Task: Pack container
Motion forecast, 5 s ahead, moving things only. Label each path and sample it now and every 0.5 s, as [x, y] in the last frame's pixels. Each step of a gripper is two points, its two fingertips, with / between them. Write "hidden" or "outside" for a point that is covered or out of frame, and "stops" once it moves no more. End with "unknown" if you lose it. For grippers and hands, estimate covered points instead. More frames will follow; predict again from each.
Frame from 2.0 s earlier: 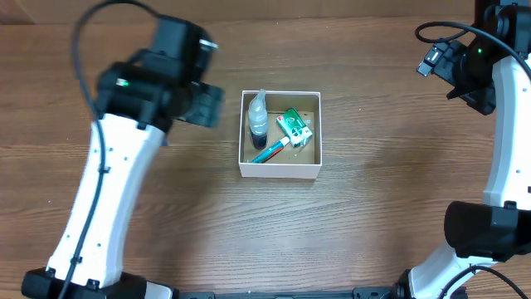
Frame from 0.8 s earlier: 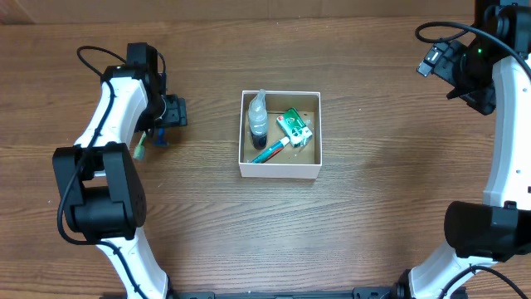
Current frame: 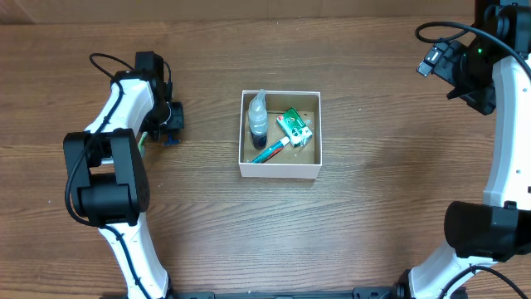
blue razor: [170, 126] [172, 124] [172, 124] [173, 125] [173, 125] [177, 119] [186, 93] [225, 80] [253, 120] [282, 159] [283, 161]
robot's left gripper: [167, 132]/[176, 131] [169, 129]/[174, 129] [162, 120]/[176, 118] [167, 116]/[180, 113] [172, 128]/[181, 126] [175, 135]/[177, 134] [170, 103]/[172, 102] [224, 87]/[226, 88] [267, 110]/[270, 112] [278, 126]/[282, 132] [274, 134]/[284, 148]

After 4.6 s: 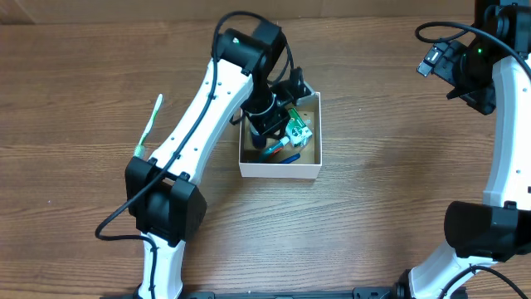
green toothbrush: [149, 127] [149, 127] [149, 127] [149, 127] [149, 127] [149, 127] [153, 128] [160, 129] stops
robot's left gripper: [276, 131]/[281, 138] [277, 134]/[287, 149] [228, 111]/[250, 131] [126, 111]/[168, 112] [134, 119]/[174, 120] [131, 131]/[169, 130] [144, 140]/[169, 139] [157, 140]/[159, 140] [158, 139]/[162, 139] [152, 134]/[171, 132] [157, 125]/[162, 124]

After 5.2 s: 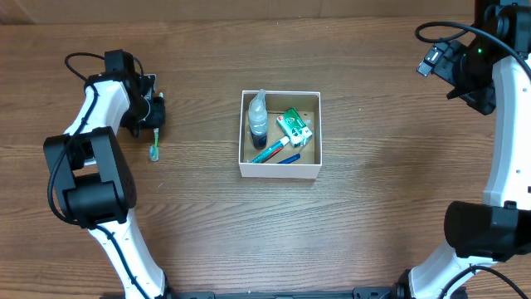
green toothbrush: [157, 127] [174, 128] [213, 117] [253, 107] [275, 126] [285, 148] stops
robot's left gripper: [158, 124]/[161, 124] [165, 131]/[167, 130] [172, 87]/[174, 87] [253, 99]/[255, 101] [276, 120]/[279, 124] [278, 126]/[285, 136] [239, 112]/[277, 142] [163, 179]/[220, 189] [164, 197]/[220, 207] [158, 164]/[206, 167] [131, 158]/[179, 159]

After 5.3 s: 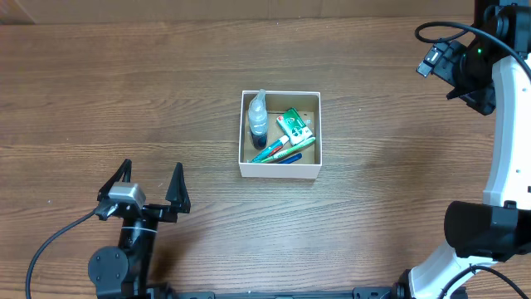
robot's left gripper: [130, 161]/[178, 163] [127, 167]/[174, 167] [134, 178]/[178, 174] stops
robot's right gripper: [425, 78]/[469, 103] [425, 78]/[469, 103] [425, 78]/[469, 103] [425, 78]/[469, 103] [425, 78]/[469, 103] [416, 76]/[465, 101] [409, 204]/[459, 223] [423, 151]/[472, 163] [382, 156]/[427, 150] [379, 166]/[421, 163] [375, 170]/[417, 168]

